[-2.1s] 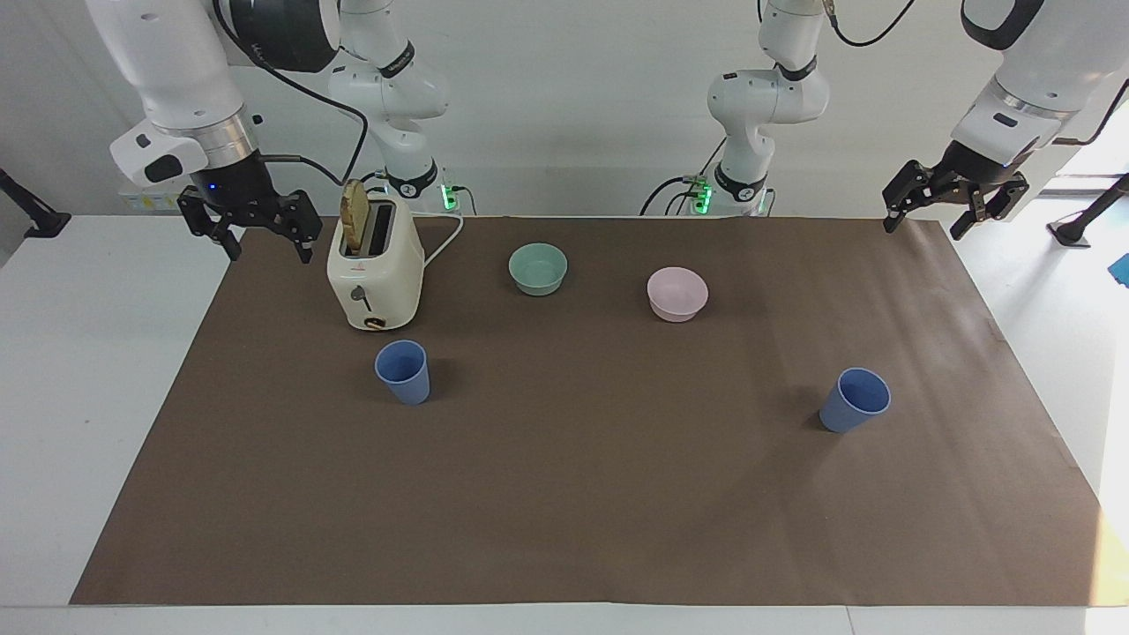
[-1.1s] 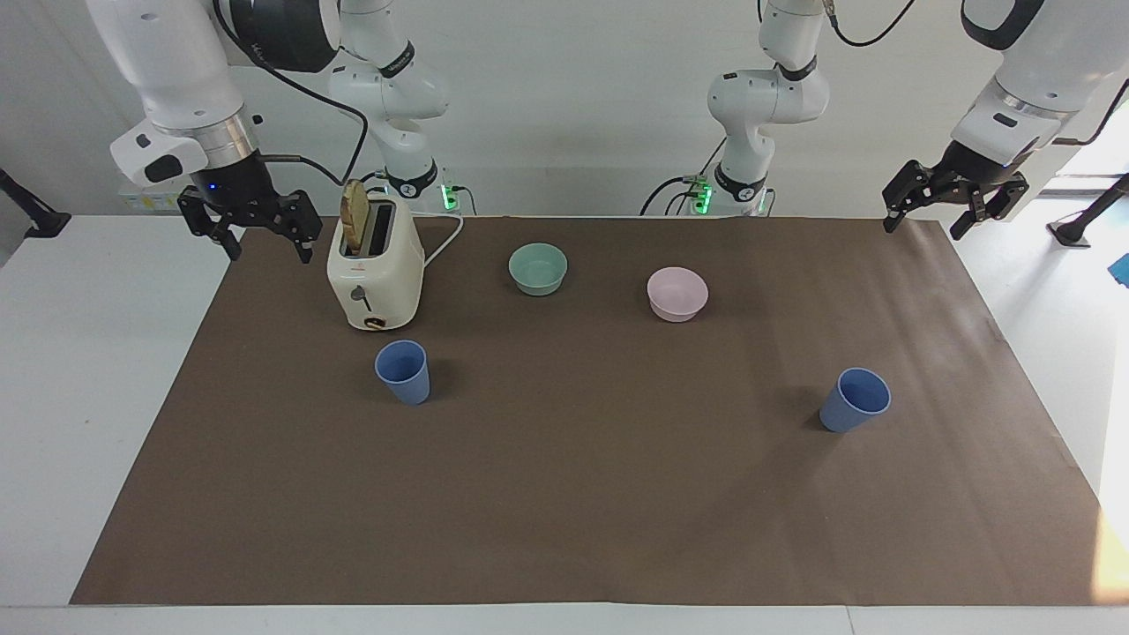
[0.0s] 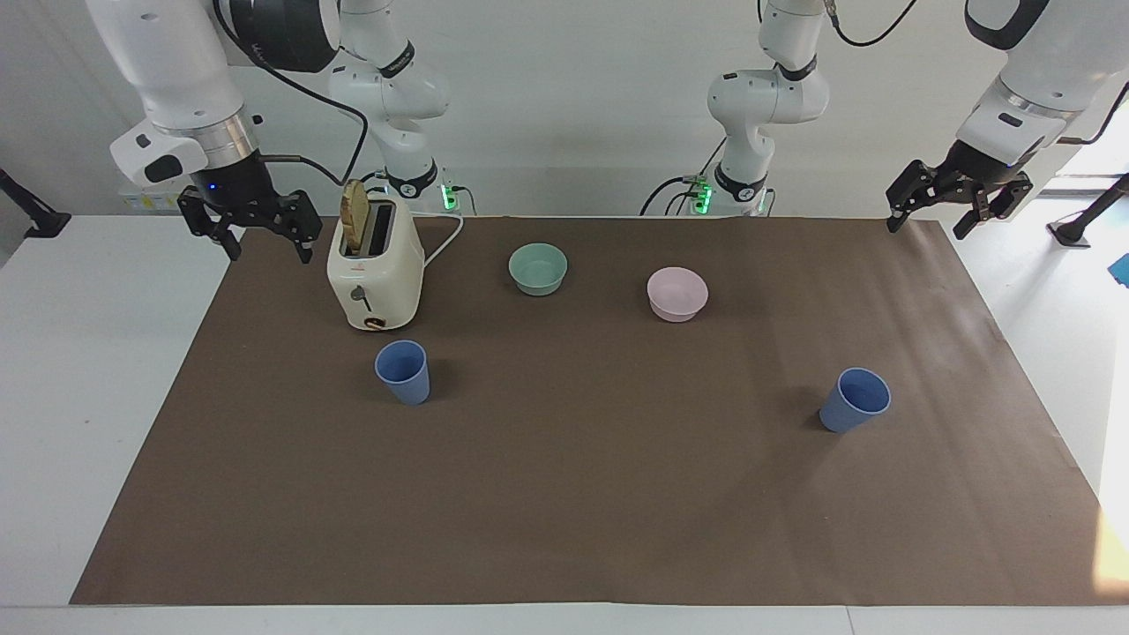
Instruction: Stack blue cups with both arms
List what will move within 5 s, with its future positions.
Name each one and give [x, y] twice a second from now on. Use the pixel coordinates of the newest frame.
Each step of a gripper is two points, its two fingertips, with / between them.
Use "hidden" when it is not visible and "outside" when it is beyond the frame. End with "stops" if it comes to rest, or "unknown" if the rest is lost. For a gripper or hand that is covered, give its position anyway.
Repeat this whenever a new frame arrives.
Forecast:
blue cup: [856, 400] [856, 400] [856, 400] [856, 400] [856, 400] [856, 400] [855, 400] [850, 396] [805, 386] [711, 374] [633, 360]
robot's left gripper: [896, 228]/[958, 233] [895, 250]/[957, 255] [894, 297]/[954, 300] [879, 343]/[933, 346] [872, 385]/[921, 387] [870, 395]/[914, 398] [866, 401]/[899, 403] [876, 400]/[879, 400] [842, 389]/[845, 390] [726, 378]/[729, 378] [647, 363]/[649, 363]

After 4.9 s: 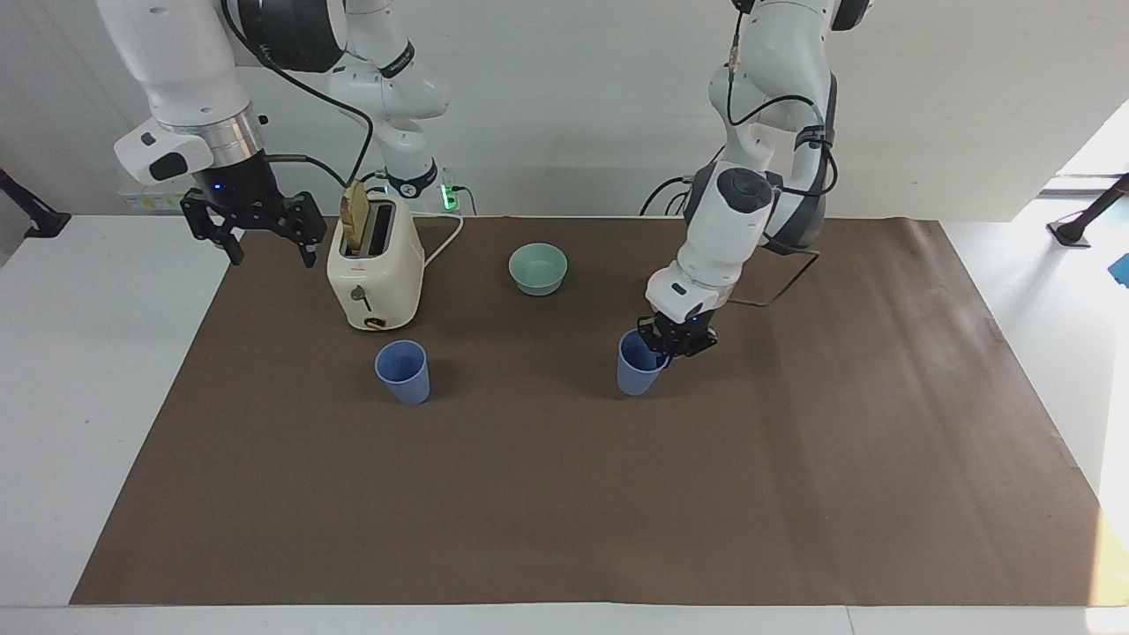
blue cup: [640, 362] [616, 355] stops
blue cup: [402, 370] [402, 370] [402, 370] [402, 370] [402, 370] [402, 370] [404, 372] [416, 351] [487, 333] [571, 312] [626, 321]
robot's left gripper: [663, 367]/[666, 367] [636, 358]/[638, 358] [626, 356]/[652, 358] [651, 334]/[701, 338] [762, 302]/[818, 307] [850, 268]/[912, 274] [863, 258]/[927, 265] stops
robot's right gripper: [240, 261]/[308, 263] [246, 261]/[313, 263] [261, 274]/[326, 275] [309, 332]/[368, 330] [339, 365]/[393, 361] [353, 368]/[393, 365] [377, 368]/[380, 367] [389, 345]/[392, 344] [454, 324]/[457, 323] [545, 299]/[548, 299] [599, 308]/[602, 308]

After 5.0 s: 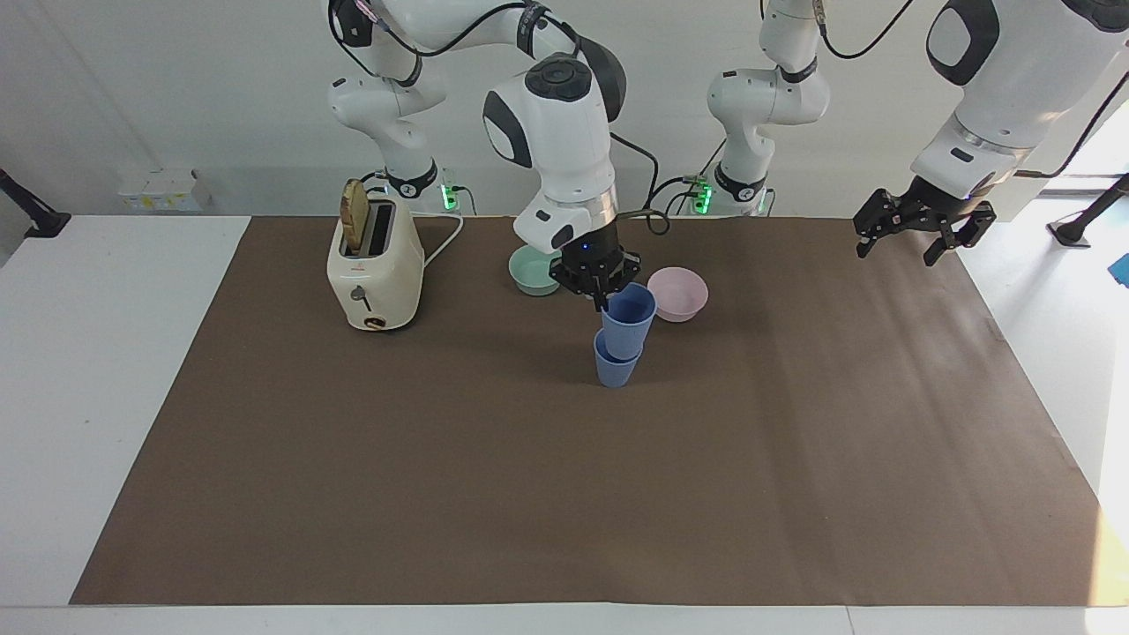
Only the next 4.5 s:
blue cup: [626, 321] [621, 326] [621, 328] [626, 323] [623, 326] [617, 349] stops
robot's right gripper: [599, 308]/[602, 308] [593, 316]/[596, 316] [594, 317]/[596, 317] [601, 312]/[603, 312] [598, 316]/[601, 316] [593, 337]/[604, 337] [560, 329]/[611, 330] [441, 289]/[501, 293] [358, 231]/[422, 236] [301, 239]/[365, 240]

